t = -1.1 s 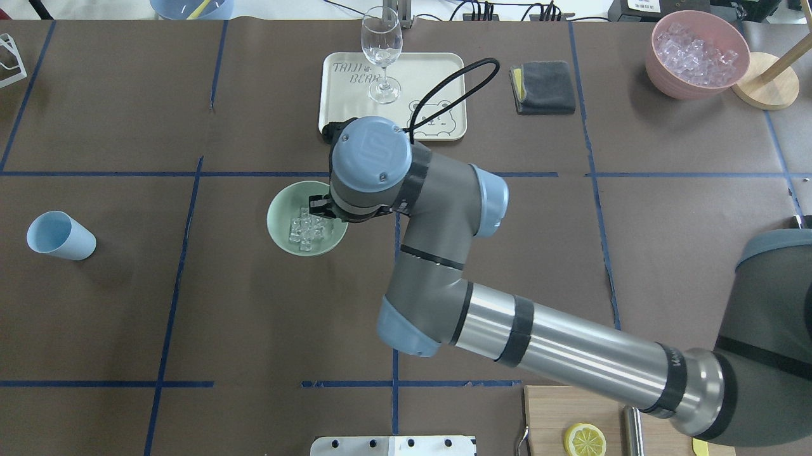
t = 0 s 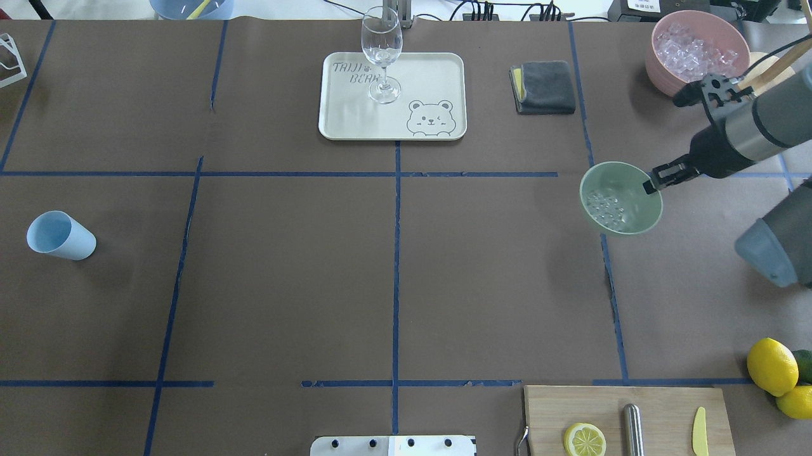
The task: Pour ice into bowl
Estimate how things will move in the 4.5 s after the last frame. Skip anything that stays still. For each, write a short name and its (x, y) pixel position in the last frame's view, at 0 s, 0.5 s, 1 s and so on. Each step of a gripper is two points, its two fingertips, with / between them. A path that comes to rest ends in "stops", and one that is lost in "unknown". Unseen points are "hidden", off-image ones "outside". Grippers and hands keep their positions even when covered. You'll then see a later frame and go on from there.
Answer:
green bowl with ice: (620, 198) (661, 227) (667, 232) (672, 238) stops
robot's right gripper: (644, 187)/(645, 186) (694, 223)/(695, 222) (697, 227)/(700, 226) (716, 202)/(746, 194) outside outside outside outside stops

